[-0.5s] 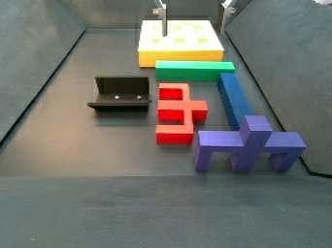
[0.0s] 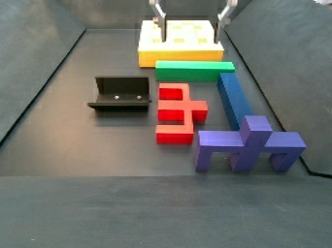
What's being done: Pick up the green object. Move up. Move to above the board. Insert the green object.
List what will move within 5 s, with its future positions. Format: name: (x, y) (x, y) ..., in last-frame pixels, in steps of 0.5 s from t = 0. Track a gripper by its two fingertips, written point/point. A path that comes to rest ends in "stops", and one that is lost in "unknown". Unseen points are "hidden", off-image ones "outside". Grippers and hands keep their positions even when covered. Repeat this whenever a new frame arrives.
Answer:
gripper: (165, 38)/(213, 40) (167, 45)/(208, 53) (172, 47)/(204, 60) (175, 40)/(198, 55) (180, 36)/(192, 51) (187, 43)/(198, 59) (194, 54)/(200, 70) (195, 57)/(200, 73) (196, 63)/(200, 79) (196, 67)/(199, 77) (196, 66)/(199, 74)

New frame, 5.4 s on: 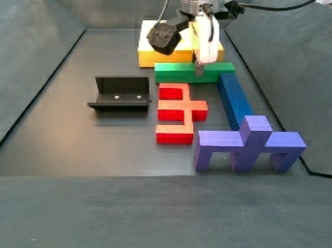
green bar block: (194, 72) (194, 65) (193, 58) hidden hidden hidden hidden hidden hidden hidden (205, 1)
gripper: (195, 67)/(197, 74) (193, 66)/(195, 73) (193, 52)/(196, 59) outside/(203, 2) outside outside outside outside outside outside outside

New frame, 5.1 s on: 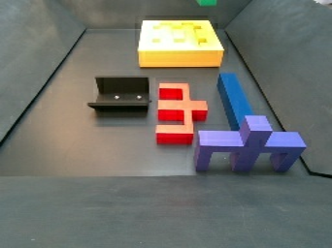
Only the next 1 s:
green bar block: (205, 1) (195, 11) (186, 23)
gripper: outside (186, 4)/(199, 3) (178, 17)/(190, 17)

